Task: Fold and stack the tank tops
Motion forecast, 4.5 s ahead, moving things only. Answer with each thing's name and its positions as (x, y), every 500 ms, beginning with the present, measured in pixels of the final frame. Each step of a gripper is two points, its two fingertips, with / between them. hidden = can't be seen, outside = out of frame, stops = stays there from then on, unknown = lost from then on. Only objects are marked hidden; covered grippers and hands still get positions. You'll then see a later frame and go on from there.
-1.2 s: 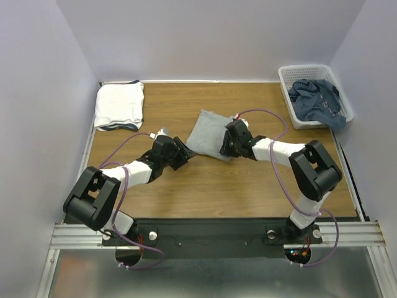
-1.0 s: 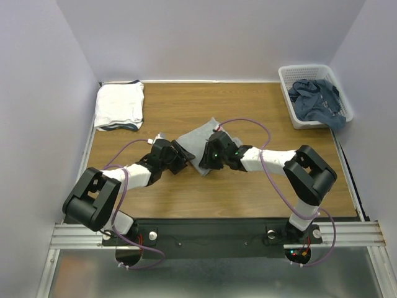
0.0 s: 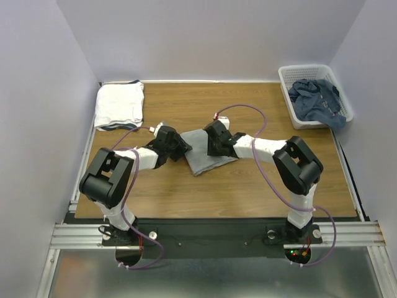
folded grey tank top: (207, 151) (199, 137) (174, 116) (157, 107) (147, 104) (140, 101) (137, 100) stops
robot's left gripper: (185, 153)/(191, 147) (183, 133)/(184, 133) (153, 103)/(155, 103) (139, 90)/(141, 90) (129, 80)/(131, 80) (125, 80)/(126, 80) (119, 81)/(120, 81) (109, 83)/(110, 82) (109, 97)/(112, 96) (98, 99)/(114, 92)
robot's right gripper: (210, 151)/(217, 151) (198, 144)/(208, 144) (190, 135)/(202, 135) (186, 129)/(198, 128) (186, 129)/(198, 129) (186, 130)/(198, 129) (186, 130)/(198, 129) (186, 132)/(198, 132) (187, 133)/(198, 133) (189, 135)/(201, 134)

